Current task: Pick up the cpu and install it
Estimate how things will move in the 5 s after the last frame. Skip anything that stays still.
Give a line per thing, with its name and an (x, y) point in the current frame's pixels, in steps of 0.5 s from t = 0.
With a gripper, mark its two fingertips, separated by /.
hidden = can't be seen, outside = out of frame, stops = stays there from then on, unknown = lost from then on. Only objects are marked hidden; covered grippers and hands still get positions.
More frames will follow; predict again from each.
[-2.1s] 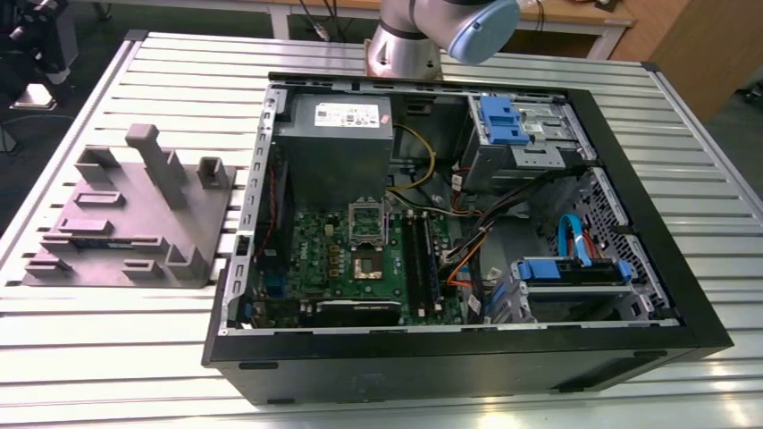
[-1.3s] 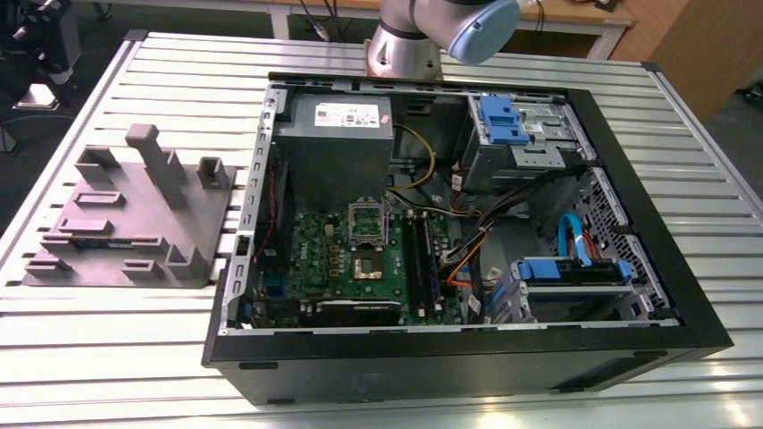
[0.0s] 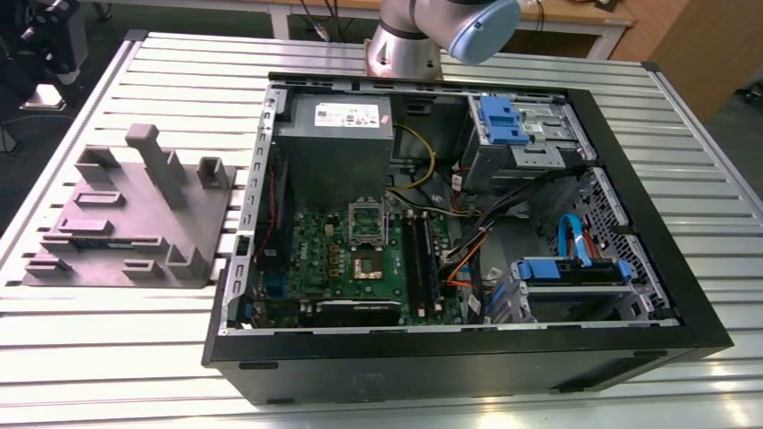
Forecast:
silver square CPU chip: (44, 98) (50, 98) (54, 98) (56, 98) (57, 98) (58, 98) (60, 98) stops
gripper: (80, 110)/(40, 108) (87, 110)/(48, 109) (89, 110)/(49, 109) (89, 110)/(50, 109) (91, 110)/(52, 109) (92, 110)/(53, 109) stops

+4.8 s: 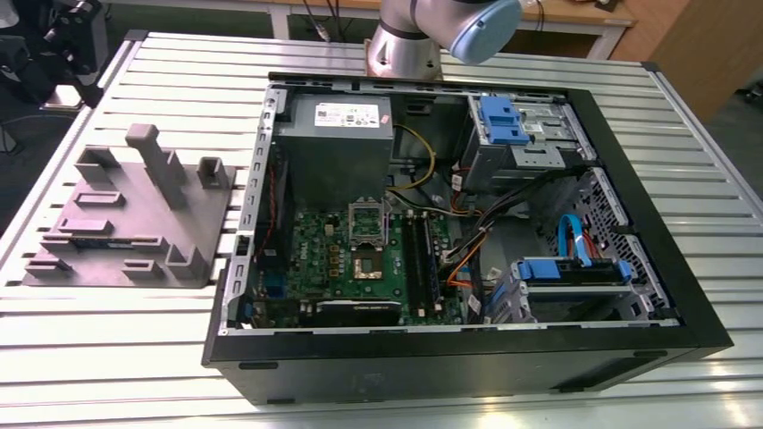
silver square CPU chip: (66, 98) (66, 98) (68, 98) (72, 98) (75, 98) (77, 98) (79, 98) (81, 98) stops
gripper: (97, 110)/(59, 109) (99, 110)/(60, 109) (100, 110)/(62, 109) (106, 110)/(67, 109) (107, 110)/(68, 109) (108, 110)/(70, 109) (113, 110)/(74, 109) stops

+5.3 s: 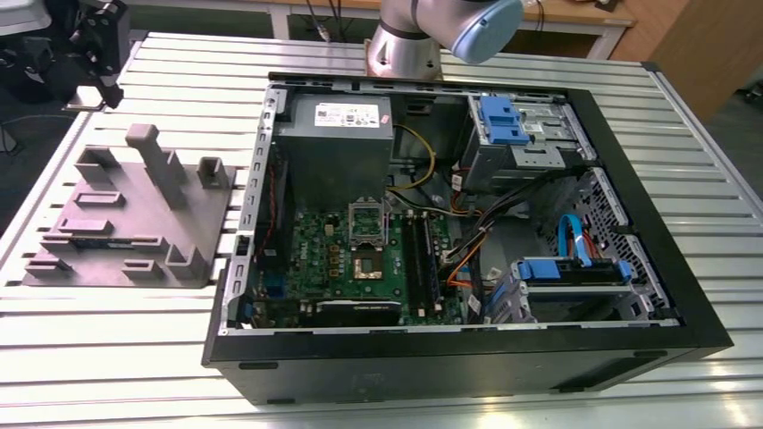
silver square CPU chip: (86, 98) (87, 98) (89, 98) (90, 98) (92, 98) (95, 98) (98, 98) (100, 98) stops
gripper: (118, 110)/(79, 109) (119, 110)/(80, 109) (121, 110)/(82, 109) (122, 110)/(83, 109) (123, 110)/(84, 109) (127, 110)/(89, 109) (129, 110)/(90, 109) stops

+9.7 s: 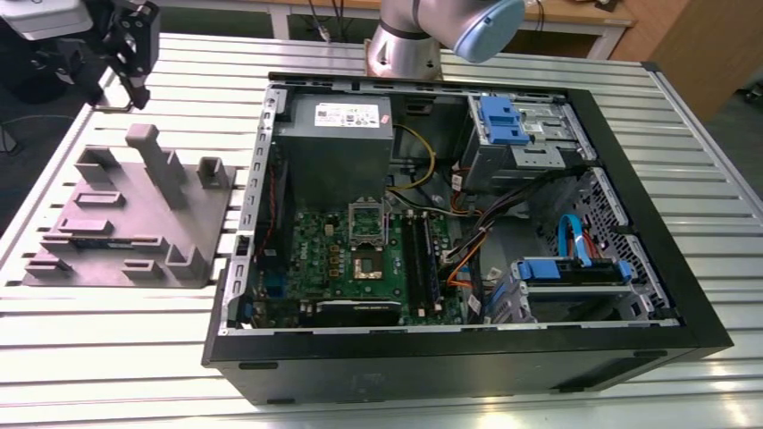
silver square CPU chip: (114, 98) (117, 98) (118, 98) (120, 98) (122, 98) (123, 98) (125, 98) stops
gripper: (144, 111)/(105, 109) (146, 111)/(107, 109) (147, 111)/(109, 109) (149, 111)/(111, 109) (151, 111)/(112, 109) (153, 111)/(114, 109) (155, 111)/(116, 109) stops

